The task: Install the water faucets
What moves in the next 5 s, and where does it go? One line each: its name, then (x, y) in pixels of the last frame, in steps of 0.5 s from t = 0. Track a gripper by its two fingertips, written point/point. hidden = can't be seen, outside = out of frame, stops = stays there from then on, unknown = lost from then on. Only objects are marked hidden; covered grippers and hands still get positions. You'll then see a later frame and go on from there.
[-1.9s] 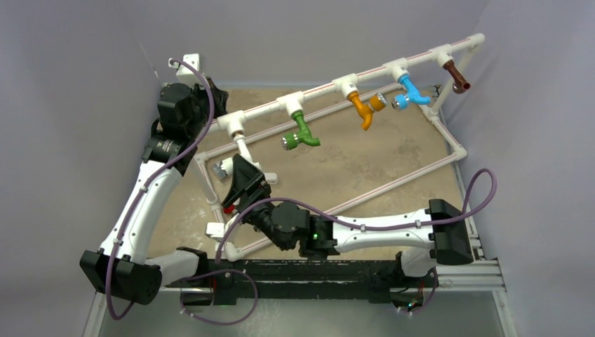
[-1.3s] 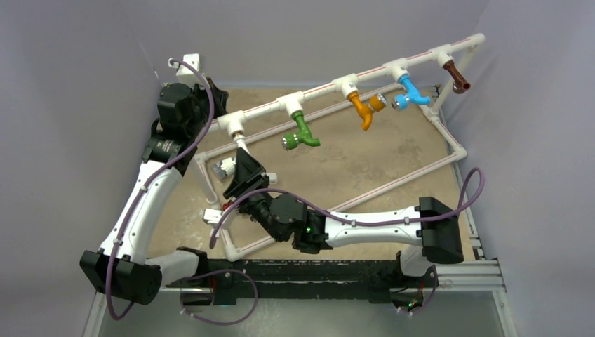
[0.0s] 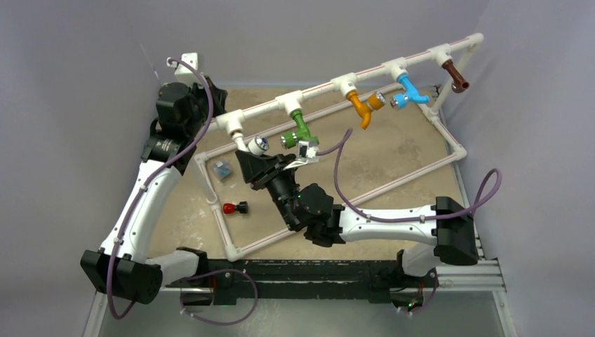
white faucet: (248, 150) (247, 153) (249, 155) (249, 155) (249, 155) (249, 155) (249, 155) (249, 155) (247, 155) (241, 156) (237, 159)
robot's right gripper: (238, 150)/(245, 149) (239, 150)/(240, 153) (244, 156)/(251, 164) (257, 179)/(275, 167) (271, 178)/(289, 145) (263, 168)/(264, 150) (244, 168)/(239, 155) (245, 154)/(244, 146) (243, 152)/(244, 148) (235, 157)/(243, 152) (235, 153)/(238, 155)

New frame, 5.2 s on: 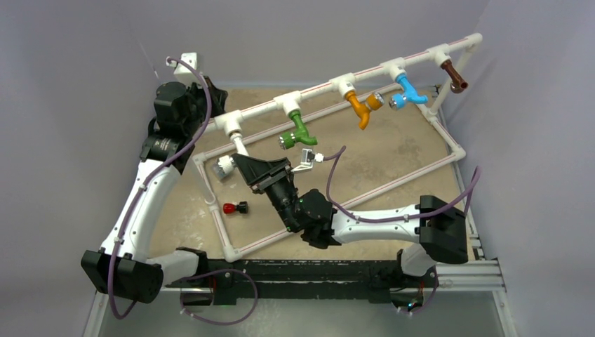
white faucet: (235, 160) (235, 160) (235, 160) (235, 160) (235, 160) (235, 160) (235, 160) (235, 159) (239, 155) (243, 149) (243, 152)
robot's right gripper: (235, 153)/(237, 155) (231, 151)/(236, 156) (260, 165)/(270, 166) (273, 151)/(298, 129) (256, 175)/(266, 137) (243, 187)/(237, 163) (242, 171)/(234, 156) (236, 158)/(233, 150) (234, 153)/(235, 147) (234, 150)/(243, 148) (233, 150)/(236, 153)

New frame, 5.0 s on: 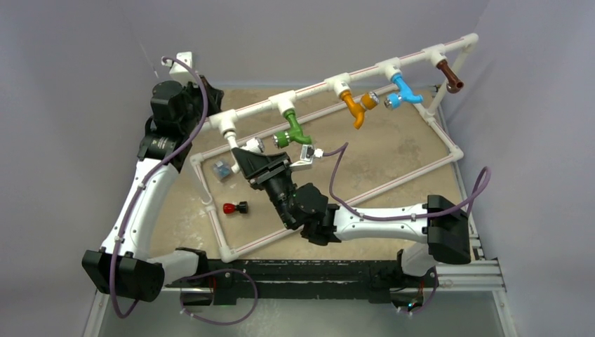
white faucet: (243, 152) (244, 154) (244, 154) (244, 154) (244, 154) (244, 154) (243, 155) (236, 158) stops
robot's right gripper: (232, 150)/(235, 153) (240, 164)/(255, 165) (262, 168)/(289, 140) (257, 169)/(259, 146) (240, 172)/(230, 159) (238, 162)/(235, 153) (235, 156)/(237, 152) (233, 158)/(240, 155) (232, 156)/(234, 158) (246, 160)/(256, 162) (252, 166)/(275, 149)

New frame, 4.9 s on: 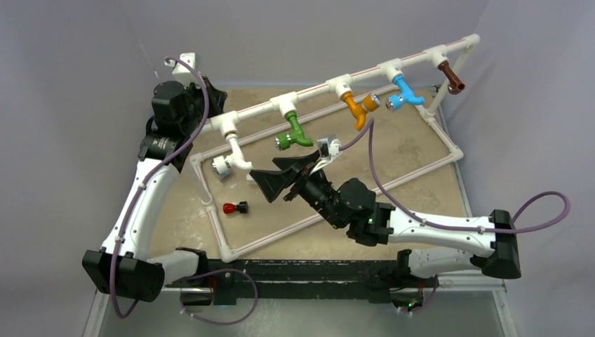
white faucet: (232, 158) (232, 158) (232, 158) (232, 157) (232, 156) (237, 152) (242, 151) stops
robot's right gripper: (252, 170)/(273, 158) (246, 170)/(266, 134) (239, 178)/(236, 153) (232, 168)/(227, 152) (231, 153)/(232, 148) (231, 156)/(238, 151) (233, 152)/(235, 153) (228, 163)/(235, 166) (245, 180)/(266, 163) (250, 178)/(264, 145) (244, 179)/(238, 159)

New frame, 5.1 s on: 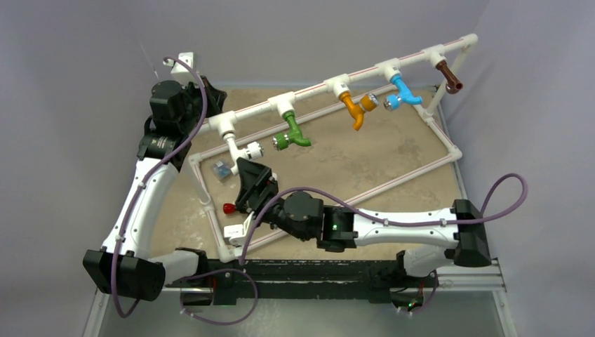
white faucet: (242, 153) (242, 153) (240, 154) (236, 156) (232, 158) stops
robot's right gripper: (243, 179)/(237, 161) (237, 163)/(231, 148) (237, 148)/(237, 145) (226, 155)/(234, 149) (221, 154)/(228, 153) (222, 152)/(231, 155) (243, 161)/(259, 156) (242, 167)/(263, 135) (240, 181)/(237, 157) (236, 175)/(224, 162) (234, 158)/(226, 148)

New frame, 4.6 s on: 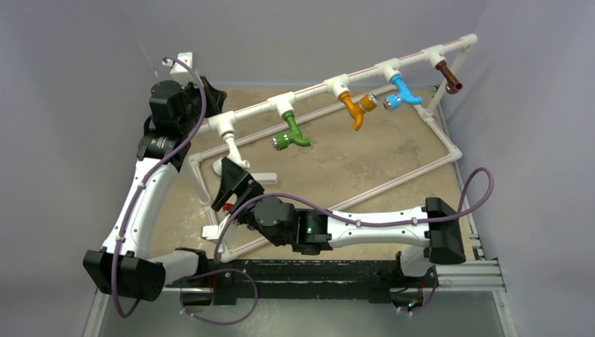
robot's right gripper: (235, 171)/(223, 159) (232, 154)/(227, 149) (229, 152)/(234, 146) (223, 153)/(230, 152) (218, 152)/(221, 155) (224, 183)/(238, 182) (250, 182)/(272, 154) (245, 171)/(245, 153) (227, 164)/(222, 154) (227, 159)/(226, 154) (223, 157)/(226, 151)

